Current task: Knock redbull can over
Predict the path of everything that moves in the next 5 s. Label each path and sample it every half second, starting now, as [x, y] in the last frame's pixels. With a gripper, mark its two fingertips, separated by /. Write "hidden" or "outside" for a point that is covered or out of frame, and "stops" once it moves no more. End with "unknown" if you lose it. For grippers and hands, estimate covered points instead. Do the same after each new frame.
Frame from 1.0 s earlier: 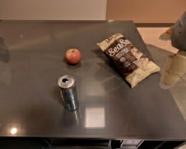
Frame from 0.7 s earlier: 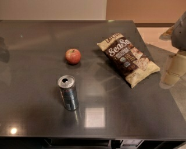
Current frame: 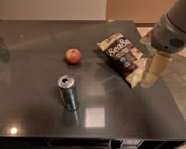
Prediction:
silver and blue Red Bull can: [69, 93] [69, 93] [69, 93] [69, 93] [69, 93] [69, 93] [69, 93] [68, 92] [69, 89] [76, 82] [84, 75]
robot gripper: [145, 86]/[141, 41] [124, 89]/[120, 46] [104, 96]/[100, 53] [90, 102]/[87, 59] [81, 106]/[79, 63] [77, 108]/[75, 65] [72, 110]/[69, 67] [67, 101]/[67, 76] [65, 95]/[67, 77] [73, 88]/[74, 70] [81, 81]/[81, 63]

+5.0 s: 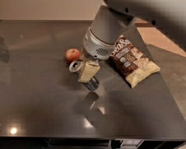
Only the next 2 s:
silver and blue Red Bull can: [84, 75] [90, 77] [92, 81] [92, 84] [92, 88]
robot gripper: [81, 81]/[81, 63] [87, 84]/[86, 67] [91, 89]/[89, 72] [92, 96]/[89, 73] [97, 108]/[87, 68]

